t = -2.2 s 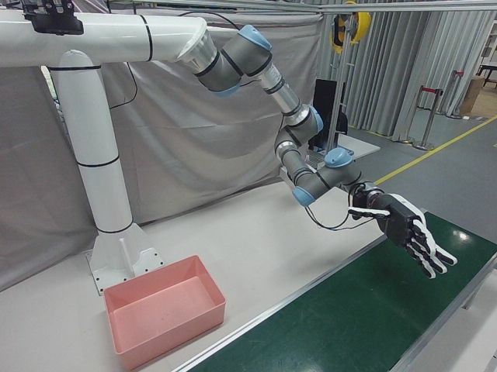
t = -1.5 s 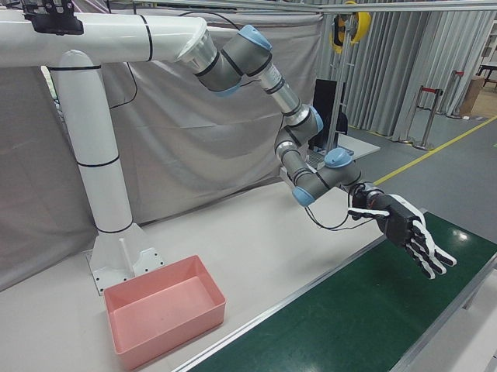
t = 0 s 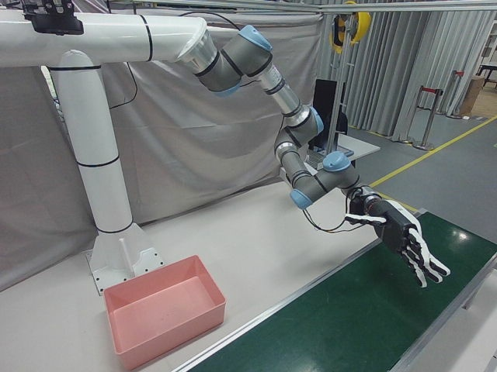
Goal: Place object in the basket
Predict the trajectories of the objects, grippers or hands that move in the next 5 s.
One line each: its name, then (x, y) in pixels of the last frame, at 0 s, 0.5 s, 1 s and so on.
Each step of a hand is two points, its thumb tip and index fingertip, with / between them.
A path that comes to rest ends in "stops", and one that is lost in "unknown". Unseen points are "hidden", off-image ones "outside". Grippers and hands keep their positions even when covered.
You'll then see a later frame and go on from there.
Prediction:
iced tea bottle with yellow cap: hidden hidden hidden (217, 369) (230, 367) (244, 364) (255, 362) (266, 361) (276, 358) (286, 356) (294, 351)
five-fingered robot hand: (345, 218)/(449, 273) (345, 220)/(448, 275) (346, 220)/(449, 275) (344, 220)/(448, 276) (342, 223)/(446, 281) (338, 227)/(442, 287) (326, 236)/(433, 303) (314, 245)/(424, 319) (306, 257)/(415, 333) (299, 268)/(406, 347) (293, 278)/(398, 358)

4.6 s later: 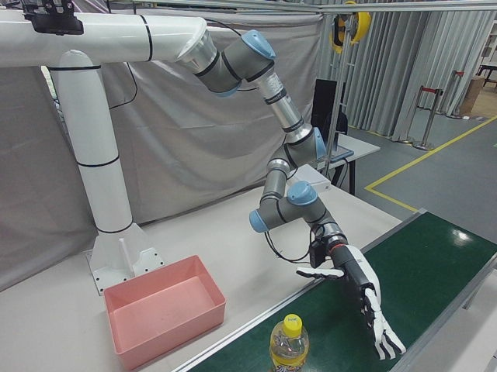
iced tea bottle with yellow cap: (288, 355) (297, 350) (305, 345) (312, 339) (318, 333) (308, 326) (294, 319) (257, 303) (200, 282) (175, 260) (169, 250)
five-fingered robot hand: (297, 271)/(404, 351) (291, 280)/(396, 360) (286, 288)/(388, 369) (282, 293)/(370, 370) (278, 296)/(347, 370) (273, 302)/(318, 354) (267, 309)/(289, 333) (237, 294)/(243, 313) (191, 265)/(184, 293) (166, 240)/(158, 270) (162, 229)/(151, 258)

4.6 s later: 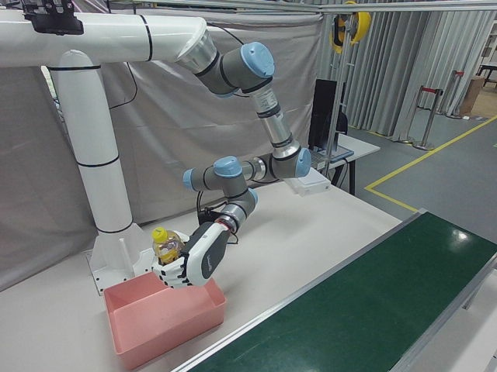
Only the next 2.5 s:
iced tea bottle with yellow cap: (171, 255) (168, 249) (165, 242) (170, 279) (169, 309) (162, 323)
five-fingered robot hand: (162, 234)/(154, 263) (162, 227)/(150, 256) (162, 221)/(146, 249) (161, 209)/(151, 247) (158, 206)/(149, 254) (154, 208)/(143, 263)

